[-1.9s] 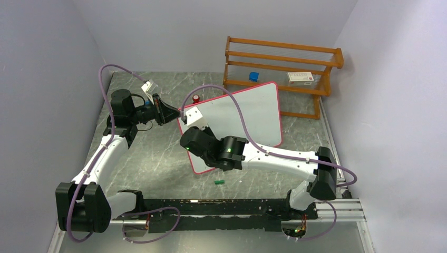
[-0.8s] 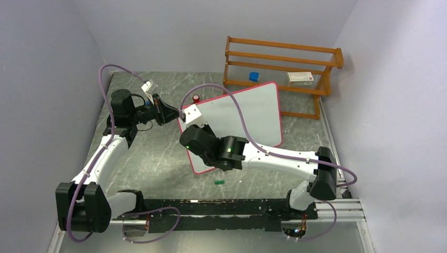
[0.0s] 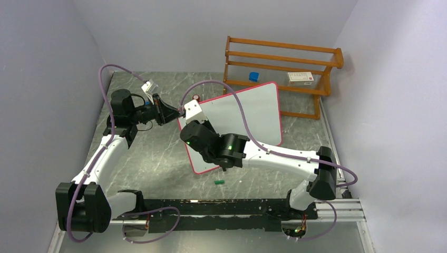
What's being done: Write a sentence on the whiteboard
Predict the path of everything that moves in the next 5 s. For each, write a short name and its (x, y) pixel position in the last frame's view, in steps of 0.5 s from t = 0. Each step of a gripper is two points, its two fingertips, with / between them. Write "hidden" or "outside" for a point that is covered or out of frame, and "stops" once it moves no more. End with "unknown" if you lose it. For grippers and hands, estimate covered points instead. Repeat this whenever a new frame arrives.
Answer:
robot's right gripper: (200, 126)/(201, 125) (200, 124)/(201, 124) (202, 124)/(204, 123) (208, 134)/(210, 133) (207, 135)/(209, 134) (205, 134)/(207, 134) (204, 133)/(205, 132) (205, 133)/(207, 132) (206, 133)/(207, 132) stops

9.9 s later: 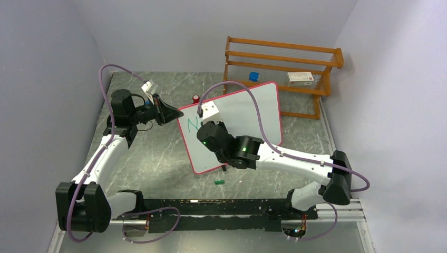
robot's right gripper: (211, 128)/(213, 127) (213, 130)/(215, 129) (214, 131)/(215, 131) (214, 129)/(216, 128) (214, 127)/(216, 126) (215, 128)/(217, 127) (217, 130)/(218, 130) (217, 129)/(218, 128) (217, 127)/(218, 126) (217, 125)/(219, 124) (223, 125)/(225, 125)

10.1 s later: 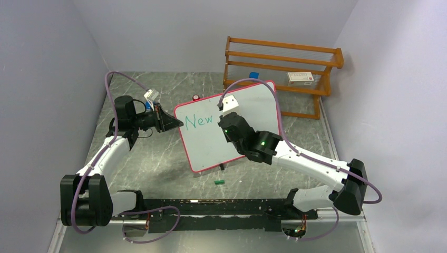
robot's right gripper: (227, 124)/(229, 124) (229, 124)/(231, 123) (229, 120)/(231, 120) (228, 114)/(230, 114) (228, 114)/(230, 114) (228, 118)/(230, 117) stops

